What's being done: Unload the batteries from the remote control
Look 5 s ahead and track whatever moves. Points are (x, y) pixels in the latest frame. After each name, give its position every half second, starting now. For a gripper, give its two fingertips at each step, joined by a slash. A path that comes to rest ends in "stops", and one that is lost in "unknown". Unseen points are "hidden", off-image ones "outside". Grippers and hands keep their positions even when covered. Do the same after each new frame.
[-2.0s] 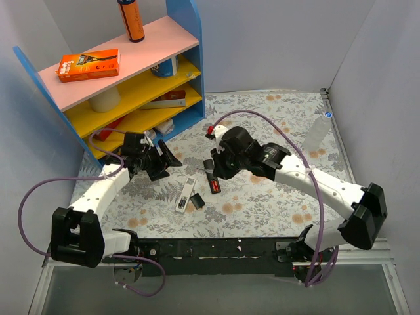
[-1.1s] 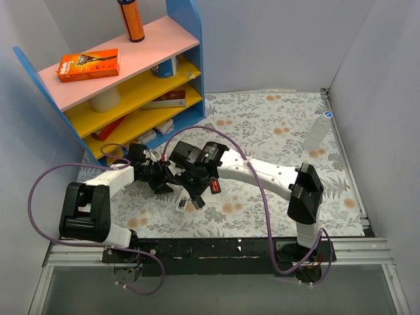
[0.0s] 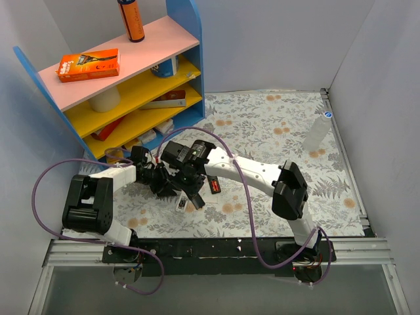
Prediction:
white remote control: (186, 194) (186, 194) (186, 194) (186, 192) (190, 184) stops
black battery cover: (198, 201) (198, 201) (198, 201) (200, 201) (207, 202) stops
small black battery: (181, 203) (181, 203) (181, 203) (184, 191) (193, 154) (194, 154) hidden hidden (194, 154) stops
small black battery: (184, 203) (184, 203) (184, 203) (186, 200) (194, 192) (194, 192) (194, 192) (194, 192) (194, 192) hidden hidden
thin screwdriver: (186, 186) (187, 188) (193, 195) (199, 185) (211, 161) (210, 180) (208, 189) (206, 192) (203, 192) hidden hidden
robot's left gripper: (176, 194)/(180, 190) (178, 196)/(181, 192) (179, 195)/(182, 192) (178, 194)/(181, 191) (174, 185)/(180, 180) (176, 183)/(182, 178) (179, 185)/(184, 180) stops
robot's right gripper: (191, 198)/(192, 197) (194, 200)/(194, 199) (197, 203)/(198, 202) (200, 194)/(201, 193) (212, 160)/(214, 160) (213, 186)/(213, 185) (211, 190)/(212, 188) (210, 192)/(211, 191) (208, 193)/(208, 191) (204, 192)/(204, 190) (201, 191)/(201, 189)

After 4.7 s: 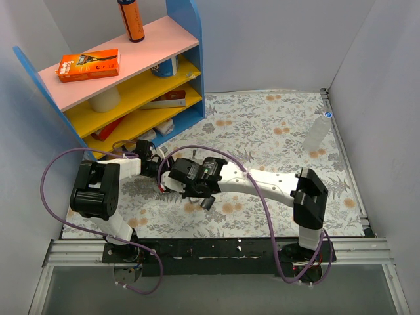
thin screwdriver: hidden hidden hidden (198, 183) (201, 183) (204, 182) (206, 182) (207, 182) (206, 183) stops
robot's left gripper: (182, 187)/(187, 181) (181, 188)/(186, 183) (182, 188)/(187, 183) (182, 188)/(187, 183) (183, 188)/(186, 184) (183, 187)/(186, 184) (183, 187)/(186, 184) (183, 188)/(187, 184) (177, 185)/(185, 178) (179, 191)/(181, 189) (181, 194)/(184, 192)
robot's right gripper: (203, 192)/(203, 190) (200, 190)/(200, 189) (179, 191)/(179, 189) (190, 182)/(191, 180) (197, 181)/(197, 180) (204, 179)/(204, 178) (204, 181)/(204, 179) (203, 182)/(203, 180) (202, 182)/(202, 180) (199, 185)/(199, 183) (199, 184)/(200, 183)

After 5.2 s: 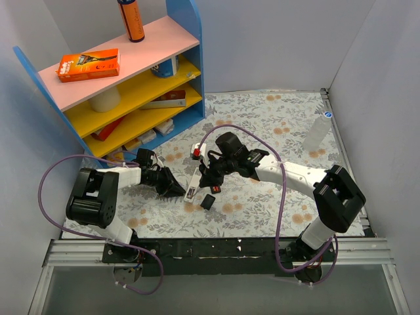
small black battery: (191, 193) (192, 193) (193, 193) (193, 193) (192, 192) (190, 189) (186, 185) stops
thin screwdriver: (203, 183) (205, 183) (207, 182) (207, 182) (205, 182) (205, 180) (204, 175) (219, 169) (226, 173) (225, 173) (224, 176)
robot's left gripper: (183, 194)/(185, 192) (183, 194)/(185, 192) (185, 198)/(186, 196) (185, 197)/(187, 195) (185, 197)/(187, 195) (183, 192)/(185, 190) (174, 184)/(178, 181) (175, 173)/(179, 170) (184, 174)/(188, 171) (205, 173)/(209, 170) (207, 179)/(210, 176)
robot's right gripper: (200, 184)/(200, 182) (201, 182)/(201, 180) (203, 177)/(203, 176) (203, 180)/(203, 179) (202, 181)/(203, 180) (200, 177)/(200, 176) (200, 174)/(200, 173) (220, 165)/(221, 164) (223, 169)/(224, 168) (220, 171)/(221, 170) (222, 176)/(222, 175)

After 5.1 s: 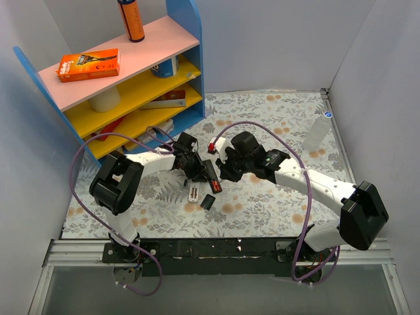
black remote control: (213, 177) (213, 176) (214, 176) (215, 176) (215, 176) (218, 174) (221, 173) stops
thin screwdriver: (224, 177) (221, 178) (225, 176) (226, 176) (226, 177) (227, 176) (231, 176) (234, 179) (237, 183) stops
robot's left gripper: (206, 180)/(210, 177) (208, 179)/(212, 177) (209, 179)/(212, 177) (209, 179)/(212, 177) (210, 179)/(213, 177) (213, 176)/(217, 174) stops
robot's right gripper: (221, 175)/(221, 174) (218, 179)/(218, 177) (222, 174)/(223, 172) (224, 173)/(224, 172) (223, 176)/(224, 175) (221, 176)/(221, 174) (226, 174)/(227, 173) (231, 176)/(232, 175) (235, 183)/(236, 182) stops

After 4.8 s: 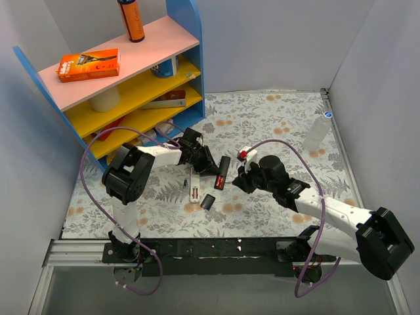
red and orange battery: (219, 182) (220, 182) (220, 182) (221, 182) (221, 182) (221, 182) (221, 182) (221, 182) (224, 182) (228, 181) (228, 181)
thin screwdriver: (236, 183) (239, 186) (239, 187) (241, 189) (241, 189) (240, 187) (233, 177) (230, 177) (236, 181) (240, 179) (240, 177)
robot's right gripper: (233, 181)/(234, 180) (237, 185)/(238, 184) (236, 185)/(237, 184) (236, 184)/(237, 183) (240, 186)/(241, 185) (238, 184)/(239, 183) (229, 174)/(230, 173) (223, 172)/(224, 171) (234, 182)/(235, 181) (237, 170)/(238, 169) (237, 173)/(238, 172)

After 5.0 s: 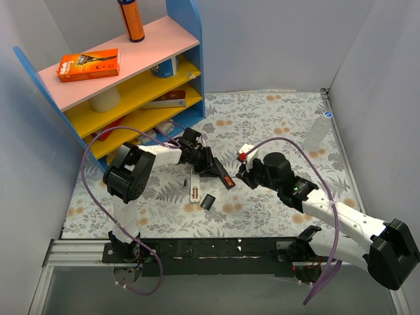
red and orange battery: (228, 181) (223, 181) (220, 182) (221, 182) (221, 181) (215, 183) (207, 184) stops
thin screwdriver: (240, 177) (238, 181) (237, 185) (241, 189) (241, 190) (238, 184) (236, 178) (238, 180) (244, 177) (251, 174) (256, 172)
robot's left gripper: (216, 176)/(220, 174) (216, 176)/(220, 174) (216, 176)/(219, 175) (217, 177)/(219, 176) (217, 178)/(218, 177) (215, 178)/(217, 177) (208, 174)/(212, 172) (203, 169)/(208, 167) (203, 161)/(209, 159) (210, 160)/(216, 159) (215, 163)/(219, 162)
robot's right gripper: (237, 173)/(238, 172) (234, 178)/(234, 177) (234, 183)/(235, 181) (239, 187)/(240, 186) (239, 188)/(240, 187) (231, 177)/(232, 175) (232, 175)/(233, 174) (234, 180)/(235, 179) (247, 176)/(248, 175) (255, 172)/(256, 171) (256, 167)/(257, 166)

